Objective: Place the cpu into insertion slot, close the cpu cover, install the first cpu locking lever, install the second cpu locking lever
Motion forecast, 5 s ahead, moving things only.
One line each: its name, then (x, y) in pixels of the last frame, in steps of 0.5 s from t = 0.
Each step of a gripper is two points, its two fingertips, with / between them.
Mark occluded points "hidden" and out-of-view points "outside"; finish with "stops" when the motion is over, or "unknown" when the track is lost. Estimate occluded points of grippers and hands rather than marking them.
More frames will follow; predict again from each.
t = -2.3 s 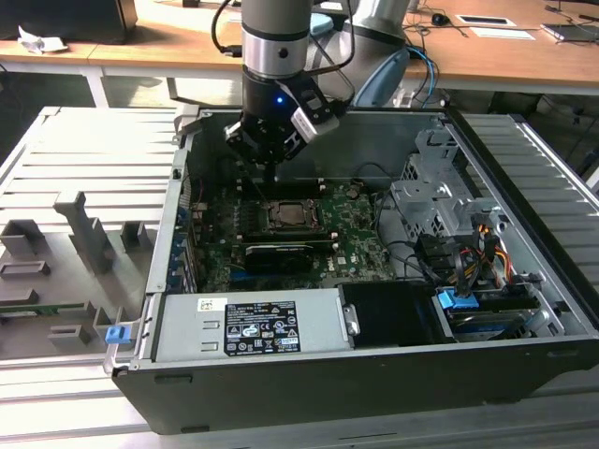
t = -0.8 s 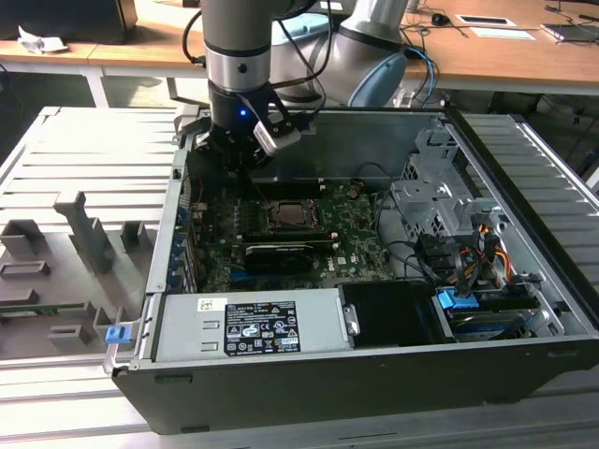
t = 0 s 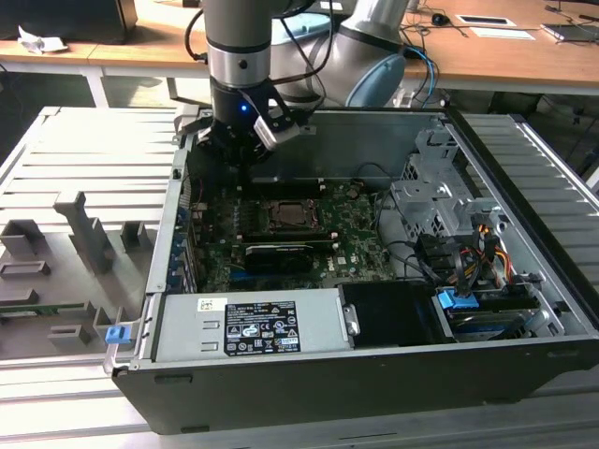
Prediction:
first metal CPU locking lever: (256, 184) (271, 188) (286, 192) stops
gripper: (243, 184)/(243, 184) (254, 184)/(254, 184) (268, 185)/(267, 185) (269, 188)/(268, 188) (272, 190)/(272, 190) (273, 192)/(273, 193) (280, 194)/(280, 194) (281, 194)/(281, 194) (284, 193)/(284, 193) (297, 194)/(296, 194) (301, 195)/(301, 195)

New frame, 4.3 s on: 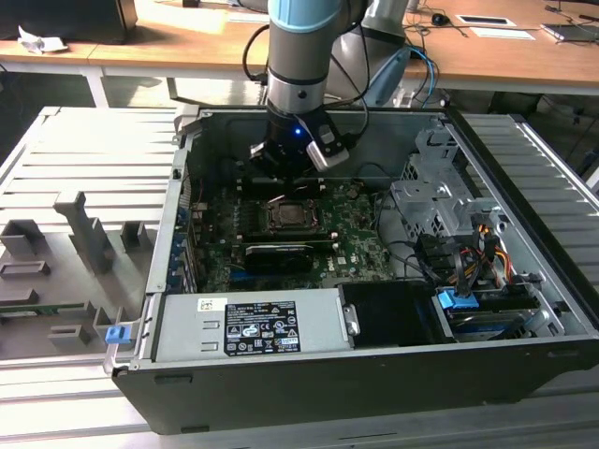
gripper: (289, 193)/(289, 193) (301, 194)/(301, 194) (301, 196)/(301, 196) (301, 198)/(300, 198) stops

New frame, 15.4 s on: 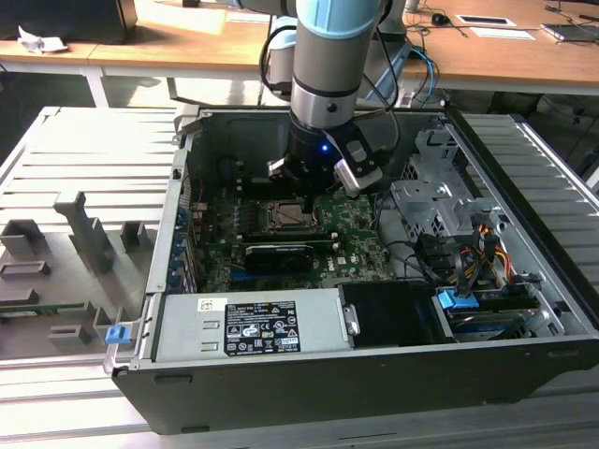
gripper: (307, 212)/(307, 212) (308, 217)/(308, 217) (308, 218)/(308, 218) (309, 221)/(308, 221) (302, 221)/(302, 221) (291, 222)/(291, 222) (277, 226)/(276, 226) (275, 227)/(274, 227) (273, 227)/(273, 227) stops

